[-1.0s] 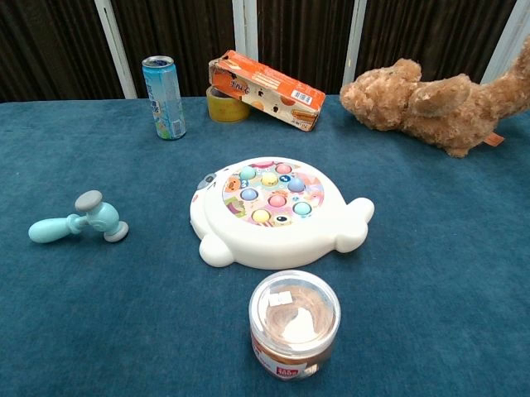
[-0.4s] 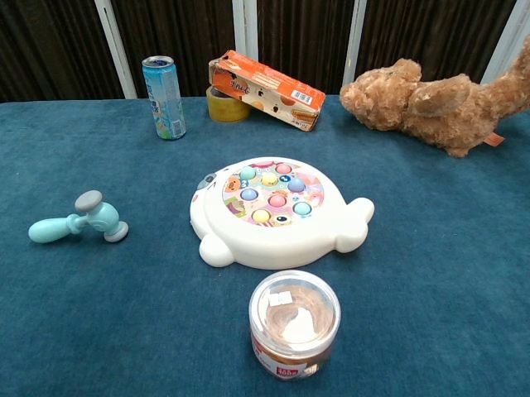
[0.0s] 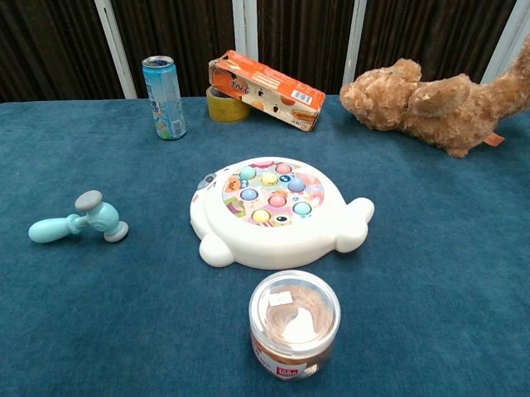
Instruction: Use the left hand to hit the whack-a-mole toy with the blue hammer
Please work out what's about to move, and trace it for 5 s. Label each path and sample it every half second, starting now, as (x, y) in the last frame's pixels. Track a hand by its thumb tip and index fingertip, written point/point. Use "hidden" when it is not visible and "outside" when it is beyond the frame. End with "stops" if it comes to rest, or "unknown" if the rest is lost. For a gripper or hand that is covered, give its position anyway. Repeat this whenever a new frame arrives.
light blue toy hammer: (83, 221) (83, 221) (83, 221) (83, 220) (83, 220) (83, 220) (83, 220) (85, 210) (97, 170) (133, 122) (195, 124)
left robot hand: outside outside (41, 208)/(51, 184) (67, 223)/(73, 204) (79, 232)/(83, 210) (84, 229)/(86, 209) (87, 228)/(86, 208) (87, 218)/(84, 204) (97, 179)/(89, 166) (134, 131)/(127, 116) (199, 131)/(192, 115)

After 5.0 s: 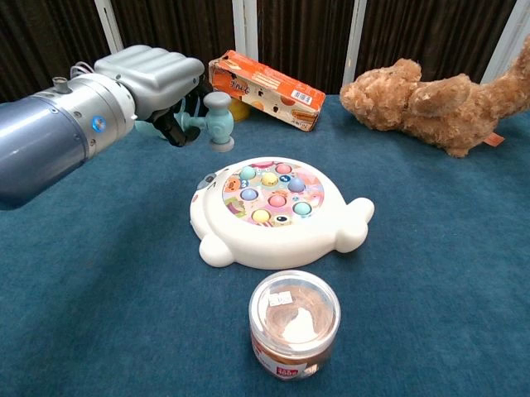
light blue toy hammer: (195, 124) (215, 142) (220, 150) (233, 142) (238, 150) (238, 156) (205, 135) (126, 160) (99, 199) (100, 213) (96, 213)
left robot hand: (199, 131)/(192, 115) (218, 149)/(211, 134) (223, 157)/(216, 143) (235, 150)/(228, 134) (241, 157)/(234, 142) (242, 163)/(235, 147) (209, 144)/(201, 128) (129, 170)/(122, 154) (102, 206)/(96, 193) (101, 222)/(102, 201) (85, 234)/(109, 174)

